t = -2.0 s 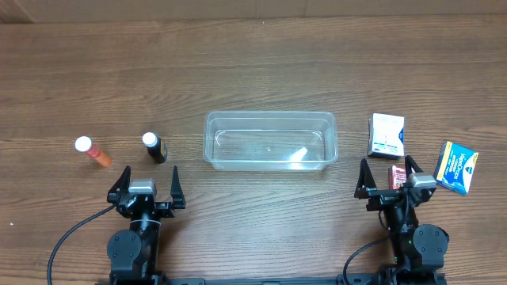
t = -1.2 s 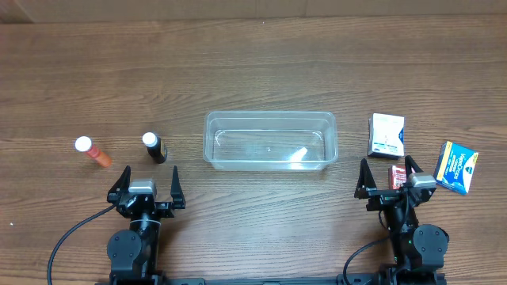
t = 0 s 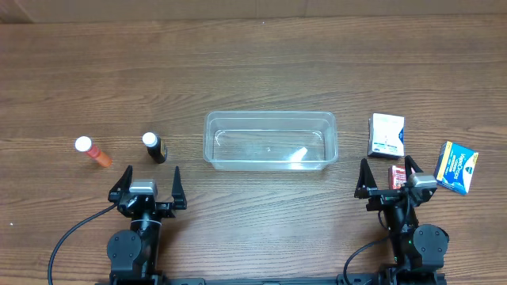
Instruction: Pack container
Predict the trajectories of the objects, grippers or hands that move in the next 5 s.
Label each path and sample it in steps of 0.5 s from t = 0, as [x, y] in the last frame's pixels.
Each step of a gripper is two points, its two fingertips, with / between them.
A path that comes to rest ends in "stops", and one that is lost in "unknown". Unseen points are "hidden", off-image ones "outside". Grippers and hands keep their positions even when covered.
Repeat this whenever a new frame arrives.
dark bottle with white cap: [154, 148] [154, 148] [154, 148] hidden [154, 148] [154, 148] [154, 148] [154, 148] [154, 146] hidden [224, 128]
robot's left gripper: [132, 168]/[176, 169] [125, 161]/[171, 162] [122, 132]/[168, 130] [124, 140]/[170, 135] [131, 134]/[171, 127] [140, 145]/[178, 138] [143, 144]/[162, 141] [146, 143]/[157, 141] [148, 126]/[159, 125] [197, 98]/[209, 98] [218, 120]/[228, 119]
robot's right gripper: [364, 161]/[405, 158] [367, 155]/[406, 155] [372, 119]/[412, 127] [367, 130]/[406, 141] stops

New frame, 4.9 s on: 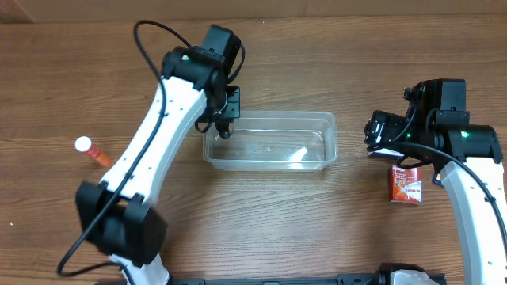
dark bottle with white cap: [223, 126] [226, 138] [223, 136] [222, 136] [222, 135] [222, 135] [222, 135] [222, 135] [222, 135] [222, 135] hidden
orange tube with white cap: [93, 152] [93, 152] [93, 152] [93, 152] [93, 152] [93, 152] [93, 152] [95, 154] [118, 137] [169, 105] [200, 130]
robot's left gripper: [217, 117]/[227, 116] [220, 127]/[230, 126] [211, 126]/[234, 125] [177, 97]/[223, 93] [50, 141]/[88, 106] [67, 157]/[100, 128] [79, 158]/[103, 137] [89, 152]/[96, 146] [95, 148]/[103, 142] [178, 110]/[188, 108] [212, 137]/[221, 136]

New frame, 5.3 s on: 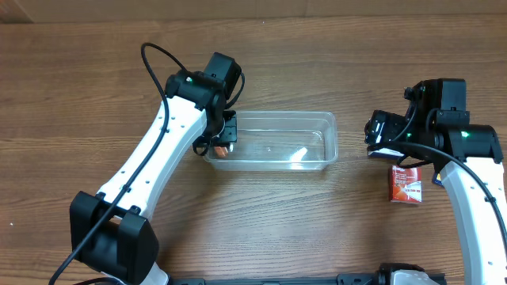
white and navy box: [387, 135] [387, 135] [387, 135] [387, 135] [387, 135] [387, 135] [386, 136] [386, 125] [390, 97] [328, 115] [314, 133]
robot's left gripper: [213, 142]/[221, 142] [213, 146]/[225, 145] [207, 145]/[230, 144] [139, 108]/[188, 95] [91, 117]/[137, 92] stops
robot's right gripper: [367, 129]/[406, 140] [367, 129]/[406, 140] [367, 129]/[406, 140] [388, 100]/[433, 113] [382, 108]/[423, 114] [372, 124]/[410, 128] [366, 138]/[402, 142] [372, 138]/[397, 141] [375, 100]/[403, 104] [306, 124]/[334, 121] [301, 138]/[327, 136]

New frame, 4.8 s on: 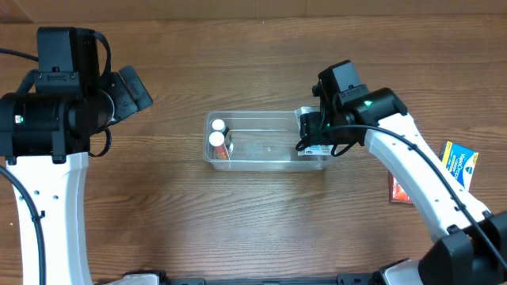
white and navy box: [314, 131] [312, 137] [308, 143] stops
blue and yellow VapoDrops box: [455, 168] [455, 168] [455, 168] [455, 168] [455, 168] [454, 168] [452, 165] [450, 161] [396, 128] [332, 113] [272, 137]
robot's right gripper: [302, 136]/[329, 134] [298, 140]/[328, 137] [296, 136]/[331, 133] [450, 78]/[491, 106] [456, 140]/[489, 166] [441, 152]/[473, 174] [437, 156]/[465, 177] [436, 154]/[458, 172] [412, 93]/[439, 106] [280, 115]/[309, 111] [255, 130]/[282, 129]

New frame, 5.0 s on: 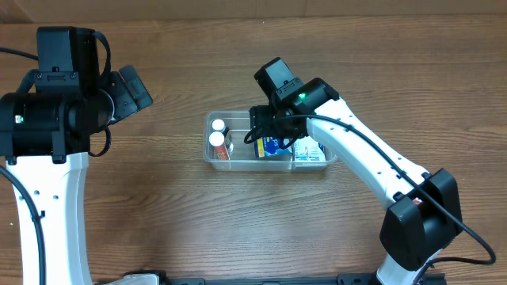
red and white box: [406, 184] [406, 184] [406, 184] [406, 184] [406, 184] [406, 184] [406, 184] [405, 184] [402, 182] [391, 127] [354, 127]
robot's right gripper: [255, 130]/[282, 129] [262, 136]/[289, 136] [258, 139]/[294, 139] [270, 135]/[309, 135] [417, 101]/[455, 132] [408, 160]/[446, 183] [388, 180]/[424, 193] [383, 184]/[417, 195] [388, 182]/[412, 190] [386, 130]/[411, 137] [308, 114]/[333, 114]

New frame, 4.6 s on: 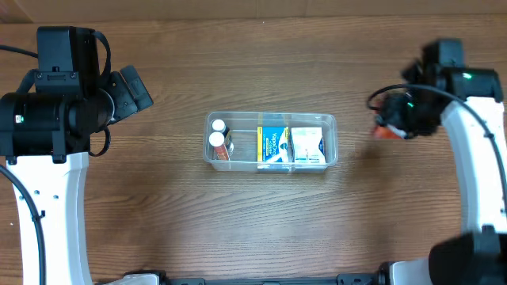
red and white box: [390, 120] [349, 128] [313, 137] [312, 143] stops
robot's left gripper: [90, 114]/[138, 90] [90, 114]/[138, 90] [90, 115]/[138, 91] [90, 115]/[138, 91] [90, 115]/[138, 92] [90, 116]/[138, 92] [97, 114]/[146, 96] [117, 110]/[165, 103] [112, 126]/[164, 128] [112, 188]/[166, 195] [115, 200]/[167, 208]
robot's right gripper: [377, 119]/[402, 124] [303, 118]/[326, 119] [302, 145]/[326, 146] [302, 137]/[321, 137] [309, 142]/[310, 142] [307, 147]/[308, 147] [322, 65]/[357, 72] [377, 59]/[417, 74] [380, 87]/[422, 103] [391, 141]/[433, 156] [389, 142]/[431, 158]

